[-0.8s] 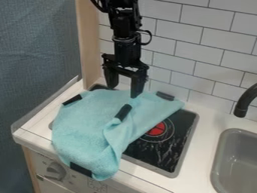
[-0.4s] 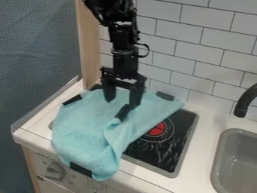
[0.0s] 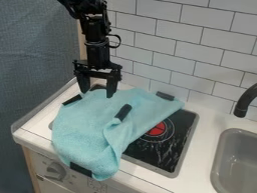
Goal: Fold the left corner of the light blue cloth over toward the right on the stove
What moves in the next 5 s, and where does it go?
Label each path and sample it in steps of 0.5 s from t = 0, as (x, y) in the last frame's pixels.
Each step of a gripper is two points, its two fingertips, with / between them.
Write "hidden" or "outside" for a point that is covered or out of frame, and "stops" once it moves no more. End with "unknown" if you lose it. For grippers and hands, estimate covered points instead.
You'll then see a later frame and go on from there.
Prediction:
light blue cloth: (106, 126) (106, 126) (106, 126) (106, 126) (106, 126) (106, 126) (103, 126) (103, 125) (105, 124) (109, 127) (112, 133)
black robot gripper: (84, 93)/(109, 98) (75, 88)/(98, 94) (66, 88)/(86, 93) (68, 94)/(87, 99) (70, 100)/(87, 105) (69, 101)/(81, 104) (73, 102)/(78, 103) (74, 98)/(78, 99) (83, 93)/(87, 94) (106, 91)/(111, 91) (125, 106)/(129, 107)

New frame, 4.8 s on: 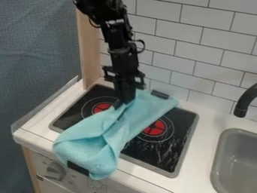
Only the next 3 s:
black robot gripper: (124, 102)/(128, 104) (126, 111)/(131, 113) (129, 120)/(134, 122) (129, 126)/(138, 130) (122, 115)/(143, 124) (124, 96)/(146, 105) (128, 85)/(152, 94)

